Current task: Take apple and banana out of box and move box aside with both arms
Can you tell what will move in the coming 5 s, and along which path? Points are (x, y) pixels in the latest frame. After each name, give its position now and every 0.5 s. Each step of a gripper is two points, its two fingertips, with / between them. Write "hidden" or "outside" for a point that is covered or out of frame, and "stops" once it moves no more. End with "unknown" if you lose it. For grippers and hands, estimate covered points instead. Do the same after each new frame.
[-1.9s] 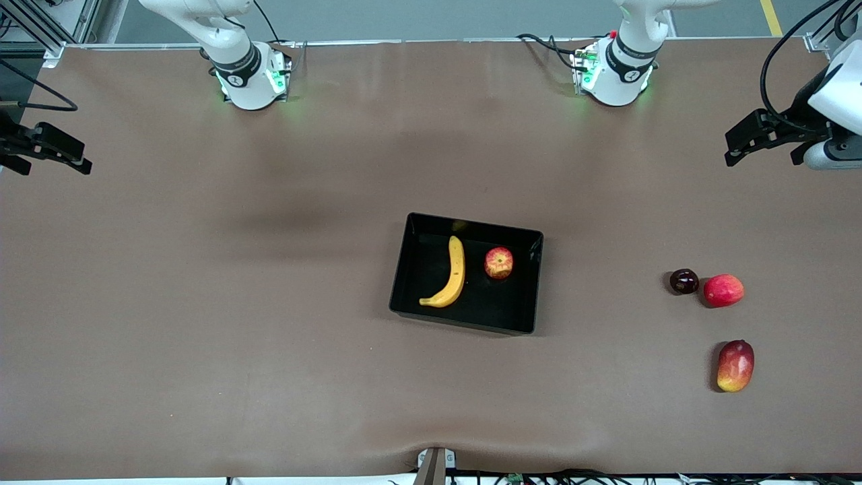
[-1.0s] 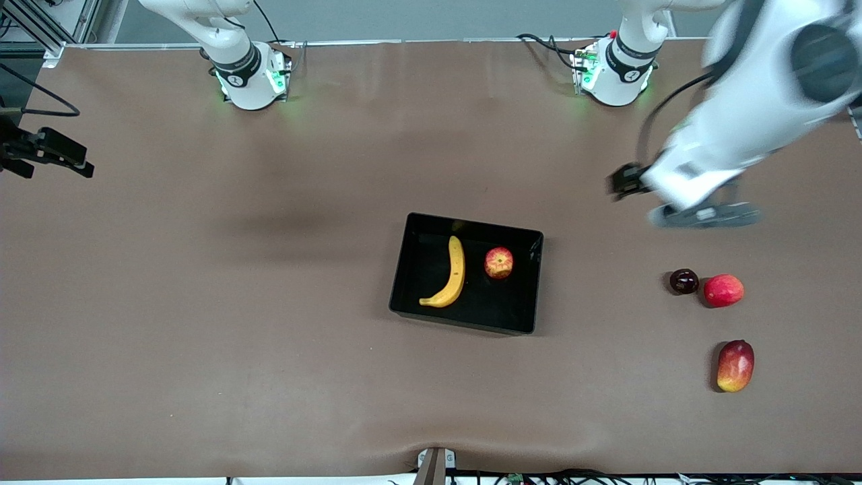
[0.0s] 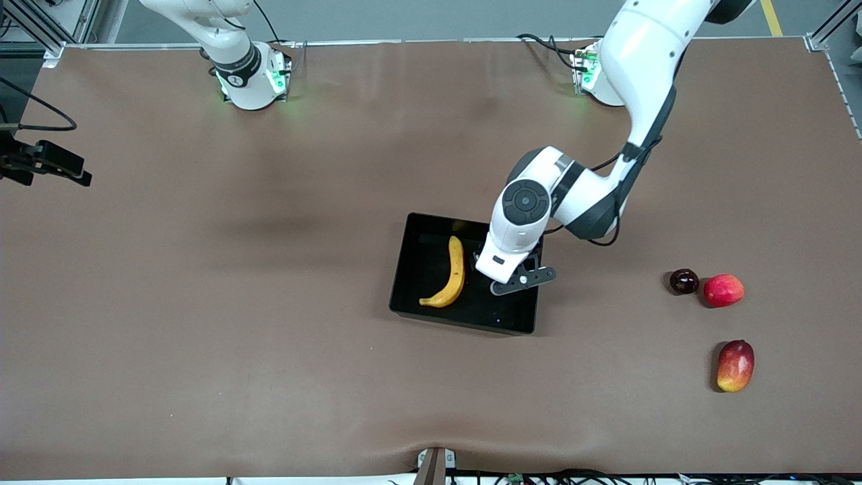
red-yellow apple: hidden hidden hidden hidden (654, 313) (685, 332) (693, 336) (701, 337) stops
robot's left gripper: (483, 267)/(519, 257) (482, 265)/(512, 255) (485, 270)/(510, 260) (578, 278)/(610, 268) (637, 311)/(668, 304) (668, 332)/(696, 326) (686, 336)/(713, 329) (677, 342)/(715, 333) (617, 321)/(658, 313) (510, 283)/(551, 273) (455, 272)/(493, 270)
robot's right gripper: (34, 180)/(88, 181) (34, 181)/(88, 182) (34, 181)/(88, 182) (36, 182)/(89, 183) (36, 183)/(90, 183) (37, 183)/(90, 184) (37, 183)/(90, 184) (36, 183)/(90, 184) (36, 184)/(90, 186) (36, 193)/(87, 195) (44, 203)/(95, 204)

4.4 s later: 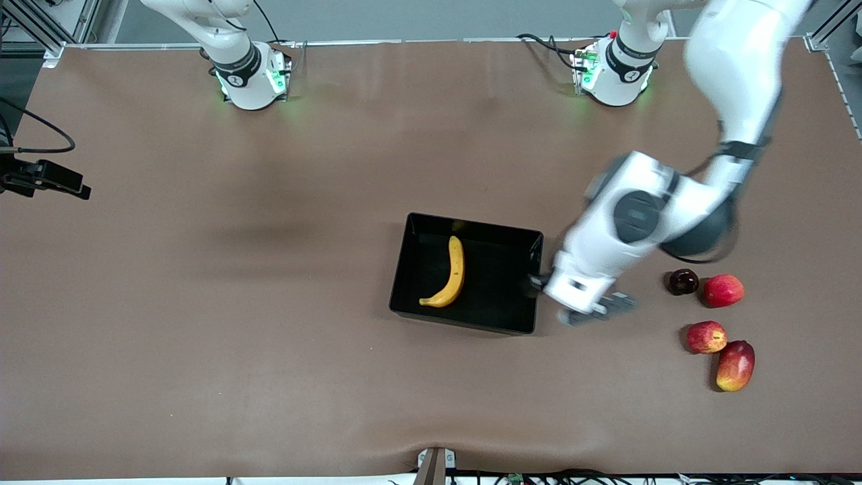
yellow banana: (450, 275) (451, 275) (452, 276) (453, 276) (493, 294) (534, 311) (622, 326) (651, 331) stops
robot's left gripper: (534, 293)/(574, 283) (456, 272)/(495, 268) (441, 270)/(475, 270) (450, 275)/(463, 275) (449, 290)/(463, 291) (507, 304)/(523, 305) (625, 321)/(641, 321) (652, 332)/(667, 332) (652, 329)/(667, 329) (644, 336)/(685, 338) (656, 326)/(703, 325)
robot's right gripper: (35, 192)/(87, 194) (43, 200)/(94, 202) (39, 212)/(89, 214) (64, 231)/(110, 232) (107, 251)/(148, 248) (172, 260)/(211, 255) (239, 272)/(278, 269) (320, 281)/(359, 275) (374, 272)/(412, 269) (386, 272)/(414, 269) (399, 274)/(402, 274)

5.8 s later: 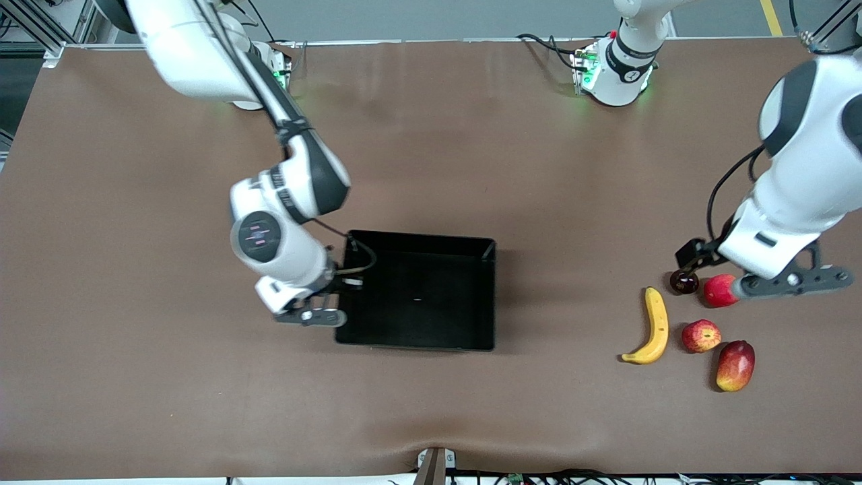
black rectangular box: (416, 290) (334, 292) (244, 285) (194, 277) (194, 270) stops
robot's left gripper: (687, 273)/(742, 267) (717, 228)/(778, 221) (727, 207)/(788, 202) (733, 192)/(794, 191) (726, 185)/(785, 182) (711, 171)/(768, 167) (711, 174)/(768, 170) (708, 176)/(765, 173) (704, 180)/(761, 177) (706, 178)/(763, 175) (710, 176)/(768, 173)
robot's right gripper: (346, 292)/(348, 292) (259, 294)/(261, 295) (177, 287)/(179, 287) (116, 279)/(118, 279) (131, 274)/(132, 274) (126, 270)/(138, 271) (87, 288)/(122, 285) (16, 310)/(64, 303) (45, 265)/(94, 267) (48, 183)/(101, 188) (44, 167)/(101, 168)

